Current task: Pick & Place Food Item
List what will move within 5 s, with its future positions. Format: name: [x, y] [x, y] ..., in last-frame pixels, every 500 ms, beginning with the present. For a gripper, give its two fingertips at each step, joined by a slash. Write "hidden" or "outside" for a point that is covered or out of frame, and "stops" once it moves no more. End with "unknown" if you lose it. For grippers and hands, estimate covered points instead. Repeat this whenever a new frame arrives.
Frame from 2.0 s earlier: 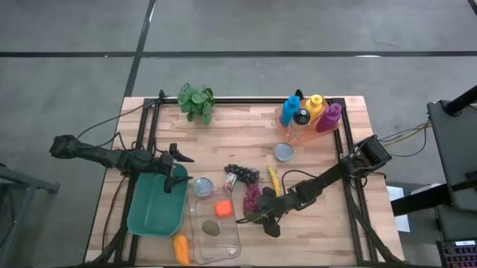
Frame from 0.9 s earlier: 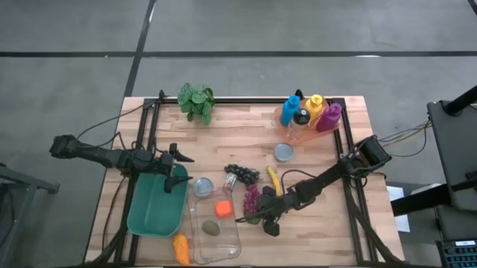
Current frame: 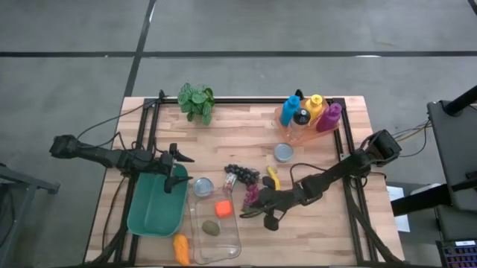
purple grape bunch: [252, 200] [252, 198] [251, 197] [246, 198] [233, 205] [221, 212] [212, 215] [209, 212] [207, 208] stops
robot's right gripper: [250, 206]/[250, 206] [249, 197]/[249, 197] [254, 188]/[254, 188] [255, 189]/[255, 189] [241, 207]/[241, 207] [215, 214]/[215, 214] [209, 214]/[209, 214] [205, 202]/[205, 202] stops

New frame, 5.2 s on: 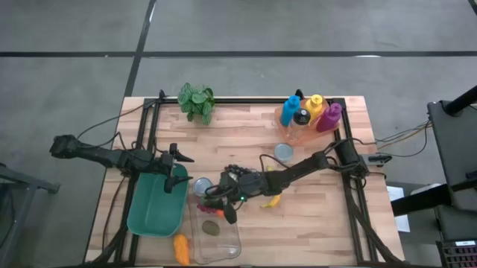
robot's right gripper: [205, 205]/[205, 198] [204, 206]/[203, 196] [222, 196]/[223, 185] [256, 181]/[262, 173] [263, 183]/[268, 173] [260, 183]/[263, 173] [261, 182]/[263, 173] [259, 180]/[261, 174] [260, 182]/[262, 172] stops

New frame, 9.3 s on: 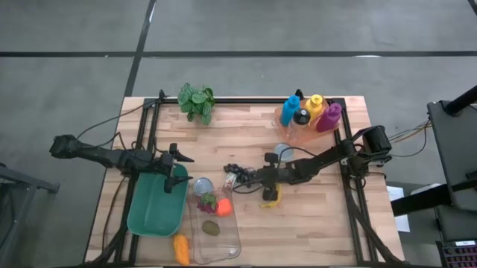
robot's right gripper: [257, 178]/[257, 175] [257, 179]/[257, 177] [257, 183]/[257, 180] [257, 183]/[257, 180] [256, 182]/[256, 181] [256, 182]/[256, 181] [257, 182]/[257, 181] [258, 185]/[258, 184] [260, 188]/[260, 188] stops

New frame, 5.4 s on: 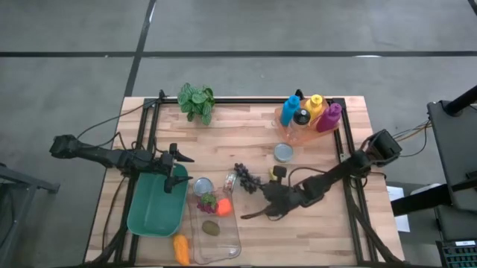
black grape bunch: [248, 179] [251, 181] [251, 180] [249, 176] [241, 193] [233, 211] [227, 222] [222, 221] [217, 221] stops
robot's right gripper: [259, 187]/[259, 186] [258, 181]/[258, 181] [255, 177]/[255, 176] [253, 172]/[253, 172] [243, 179]/[243, 178] [237, 204]/[237, 204] [231, 216]/[230, 216] [220, 218]/[220, 217] [218, 217]/[218, 216] [217, 215]/[217, 214] [217, 217]/[217, 211]

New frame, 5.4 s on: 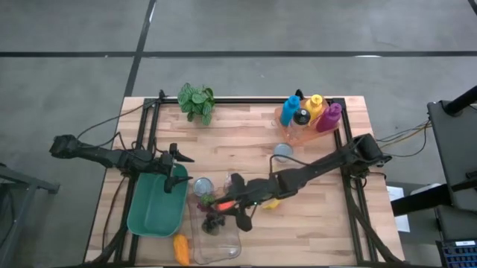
black grape bunch: [213, 222] [217, 226] [221, 229] stops
yellow banana: [275, 189] [275, 189] [275, 189] [275, 189] [275, 189] [275, 190] [275, 190] [275, 191] [271, 189] [257, 185] [237, 200]
robot's right gripper: [219, 213]/[218, 204] [235, 191]/[237, 183] [255, 180]/[261, 174] [269, 178]/[276, 175] [273, 186]/[280, 184] [273, 189]/[280, 188] [273, 190]/[280, 188] [275, 189]/[278, 188] [272, 188]/[276, 186] [255, 180]/[258, 177] [234, 194]/[236, 188]

